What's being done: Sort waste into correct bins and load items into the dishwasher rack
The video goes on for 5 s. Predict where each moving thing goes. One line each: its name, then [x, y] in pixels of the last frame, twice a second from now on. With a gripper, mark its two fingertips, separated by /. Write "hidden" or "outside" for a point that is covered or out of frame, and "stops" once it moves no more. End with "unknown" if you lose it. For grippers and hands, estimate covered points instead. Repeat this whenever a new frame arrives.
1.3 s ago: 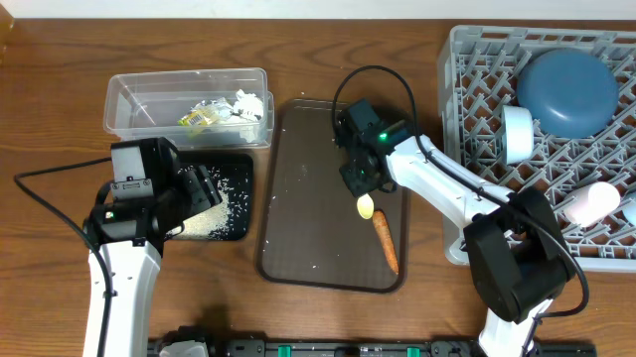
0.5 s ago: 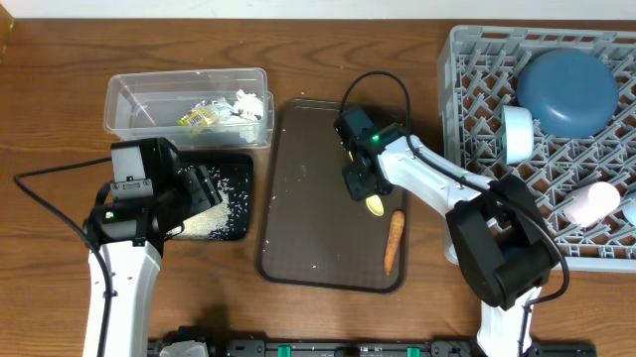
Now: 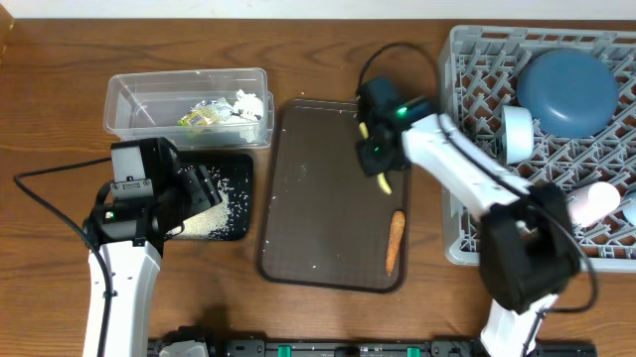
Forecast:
yellow plastic spoon: [375, 159] [412, 166] [449, 174] [477, 182] [469, 192] [464, 197] stops
robot's left gripper: [179, 199]/[212, 183] [179, 198]/[212, 183] [178, 198]/[212, 183] [178, 198]/[212, 182] [179, 197]/[213, 182] [273, 182]/[308, 185] [359, 196]/[391, 207] [373, 212]/[403, 225] [380, 218]/[411, 233] [378, 215]/[409, 231] [376, 213]/[406, 228]
robot's right gripper: [378, 162]/[378, 162] [448, 150]/[448, 150] [487, 167]/[487, 167] [477, 183]/[481, 184] [468, 167]/[490, 170] [452, 145]/[485, 146] [450, 146]/[483, 147] [450, 146]/[483, 147] [450, 146]/[483, 147] [452, 138]/[485, 139] [464, 121]/[499, 122]

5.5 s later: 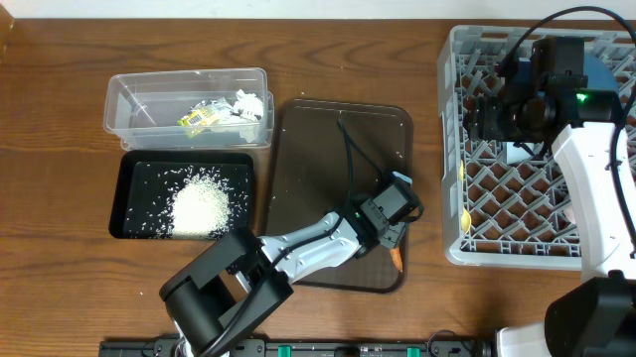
orange carrot: [391, 240] [381, 239] [363, 223] [353, 212] [354, 211] [354, 211] [354, 211] [354, 211] [354, 211] [354, 211] [341, 209]
robot's left gripper: [371, 208]/[398, 221] [377, 211]/[390, 217] [334, 186]/[352, 191] [325, 183]/[349, 186] [322, 178]/[354, 180] [326, 200]/[357, 174] [336, 217]/[359, 192] [331, 206]/[346, 191] [331, 204]/[344, 192] [336, 208]/[349, 196] [339, 205]/[346, 199]

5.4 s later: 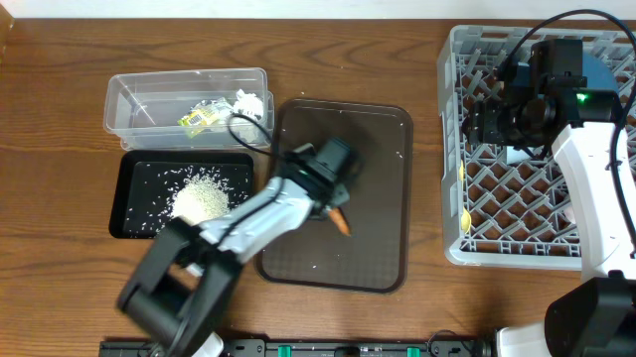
orange carrot: [331, 207] [251, 189] [204, 185] [207, 189] hidden hidden [206, 187] stops
brown serving tray: [336, 195] [336, 195] [336, 195] [336, 195] [336, 195] [336, 195] [336, 195] [336, 195] [336, 195] [337, 190] [338, 178]
robot's left gripper: [318, 195]/[326, 191] [219, 162]/[227, 157] [185, 182]/[191, 175] [184, 189]/[198, 177] [208, 206]/[227, 195] [276, 253]/[279, 254] [309, 301]/[309, 302] [322, 314]/[322, 315] [327, 314]/[328, 315] [323, 297]/[326, 299] [323, 278]/[326, 280]

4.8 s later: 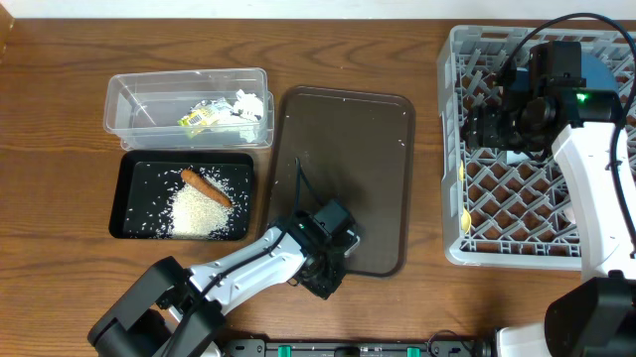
robot's left gripper: [324, 283]/[327, 285] [322, 270]/[326, 273] [320, 263]/[323, 266] [263, 211]/[271, 213] [208, 200]/[222, 197] [207, 200]/[221, 196] [207, 200]/[221, 196] [204, 199]/[224, 193] [199, 169]/[231, 163] [190, 193]/[229, 188] [172, 202]/[219, 196]
robot's right gripper: [463, 133]/[500, 135] [463, 133]/[500, 135] [472, 133]/[489, 134] [431, 148]/[431, 148] [388, 213]/[389, 213] [393, 234]/[393, 234] [404, 235]/[404, 235] [399, 222]/[402, 221] [393, 124]/[437, 120] [490, 120]/[541, 132] [505, 150]/[560, 162]

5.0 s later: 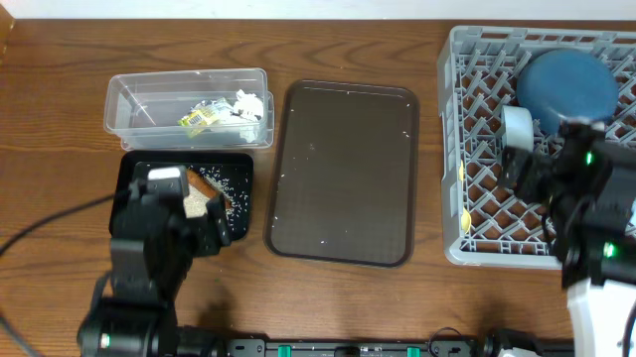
robot's right gripper: [505, 150]/[560, 162] [496, 187]/[549, 199] [492, 198]/[545, 211] [489, 201]/[543, 213] [487, 202]/[548, 203] [487, 191]/[546, 192] [477, 201]/[532, 203] stops

